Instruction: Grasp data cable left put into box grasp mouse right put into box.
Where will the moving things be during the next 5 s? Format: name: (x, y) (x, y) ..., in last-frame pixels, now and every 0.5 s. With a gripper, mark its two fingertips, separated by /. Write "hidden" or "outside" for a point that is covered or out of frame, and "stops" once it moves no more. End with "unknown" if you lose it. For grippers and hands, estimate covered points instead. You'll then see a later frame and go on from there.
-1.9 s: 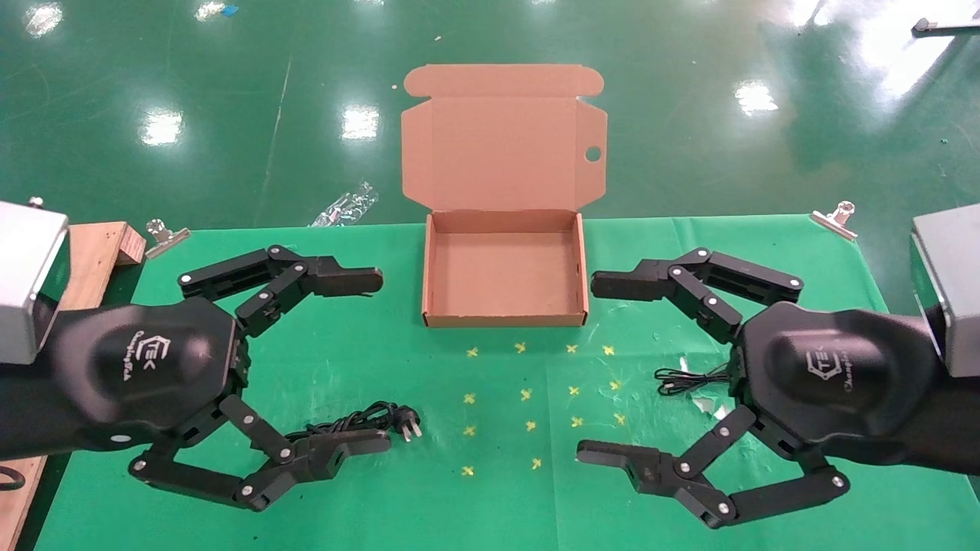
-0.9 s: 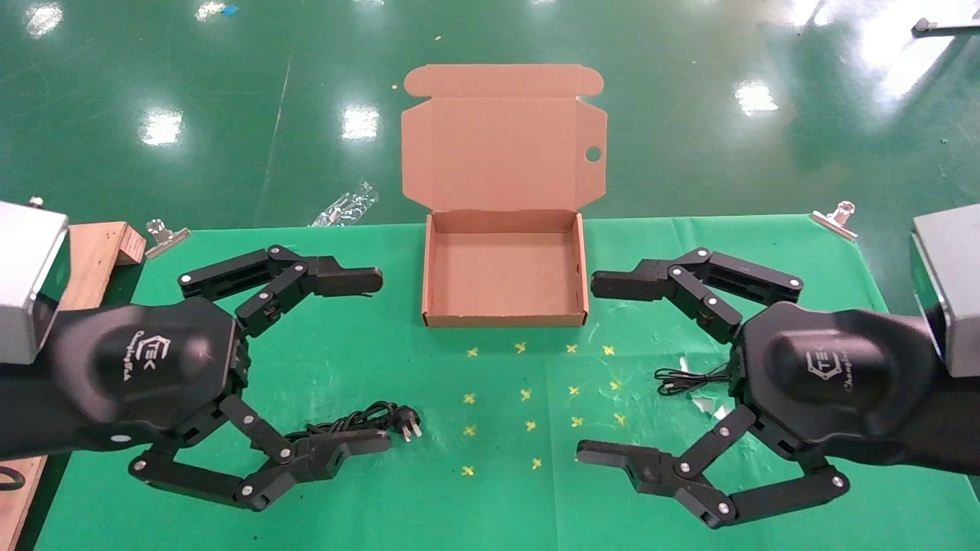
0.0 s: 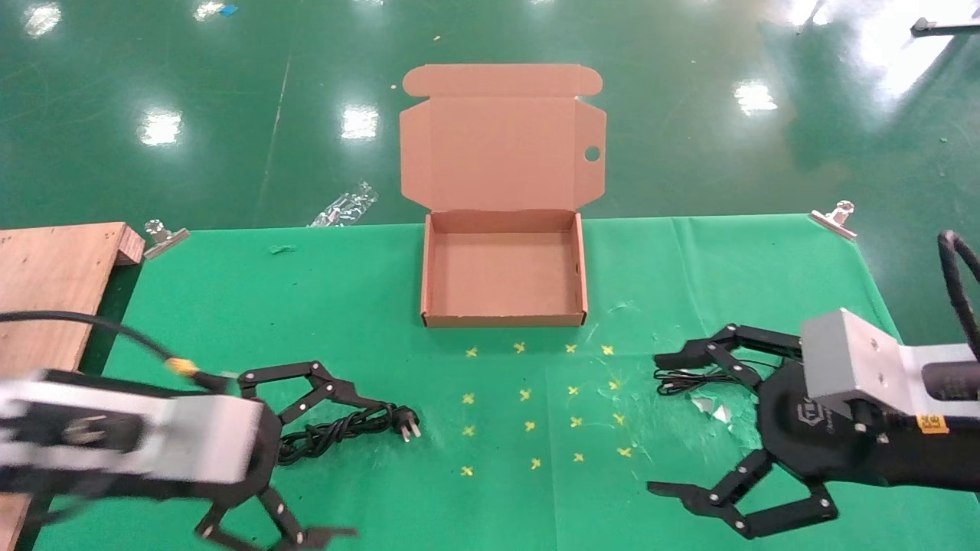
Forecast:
robot's left gripper: (346, 513)/(362, 421) (332, 484)/(340, 417) (335, 459)/(339, 397) (335, 461)/(339, 400) stops
robot's right gripper: (668, 463)/(674, 365) (701, 454)/(709, 361) (719, 459)/(727, 366) (750, 477)/(758, 397) (753, 419)/(762, 357) (747, 403)/(755, 347) (733, 381)/(742, 328) (730, 372)/(741, 318) (728, 377)/(741, 325) (728, 382)/(743, 331) (727, 379)/(740, 334)

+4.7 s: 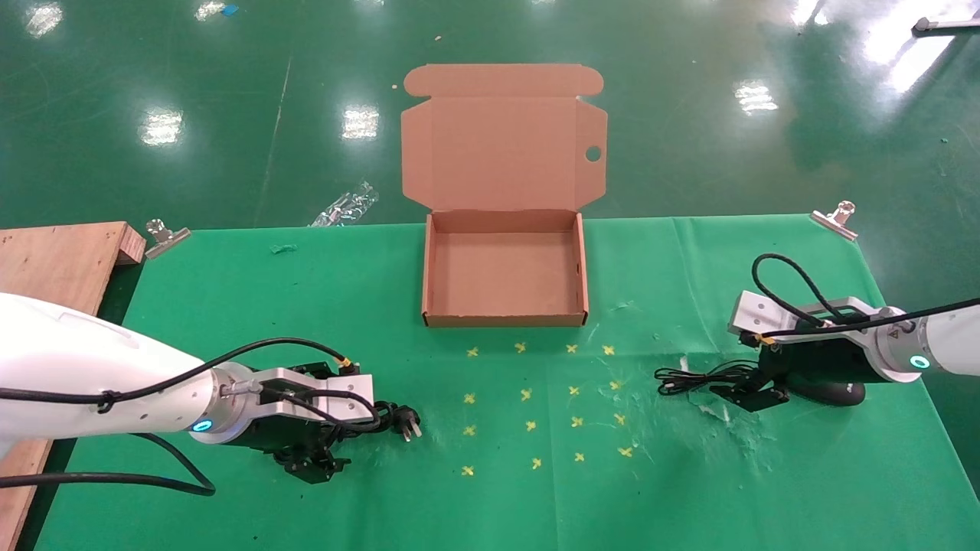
black bundled power cable: (343, 429) (343, 429) (343, 425) (343, 425) (375, 357) (522, 268) (538, 252) (520, 261) (514, 271) stops
black wired mouse: (799, 381) (799, 381) (799, 378) (801, 377) (785, 332) (745, 211) (738, 186) (728, 192) (629, 196) (506, 229) (489, 276)
robot's left gripper: (336, 460)/(339, 402) (339, 453)/(341, 409) (341, 440)/(342, 421) (341, 435)/(342, 424) (369, 377)/(369, 366) (502, 282)/(502, 271) (522, 262)/(522, 252) (501, 261)/(500, 247) (354, 209)/(336, 180) (312, 201)/(278, 159) (311, 203)/(273, 157)
robot's right gripper: (728, 381)/(742, 332) (727, 376)/(738, 337) (726, 365)/(731, 347) (730, 354)/(732, 349) (762, 283)/(764, 280) (798, 191)/(800, 187) (812, 148)/(814, 144) (787, 130)/(789, 125) (676, 143)/(678, 138) (534, 199)/(535, 195) (536, 231)/(537, 227)

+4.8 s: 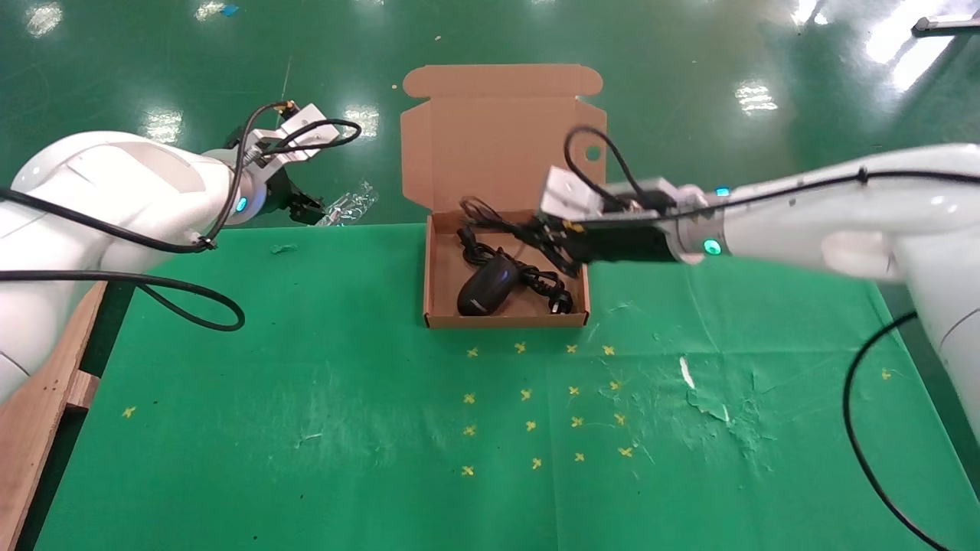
robot's left gripper: (312, 202)/(275, 158) (311, 203)/(274, 158) (312, 203)/(274, 158) (312, 203)/(274, 158) (312, 203)/(274, 158) (322, 256)/(285, 216) (366, 345)/(332, 308) (409, 386)/(383, 339) (415, 403)/(400, 324) (362, 441)/(361, 304) (366, 438)/(365, 305)
robot's right gripper: (530, 224)/(531, 220) (537, 232)/(538, 226) (534, 237)/(542, 214) (539, 245)/(560, 198) (557, 264)/(585, 198) (584, 323)/(606, 233) (612, 419)/(620, 294) stops

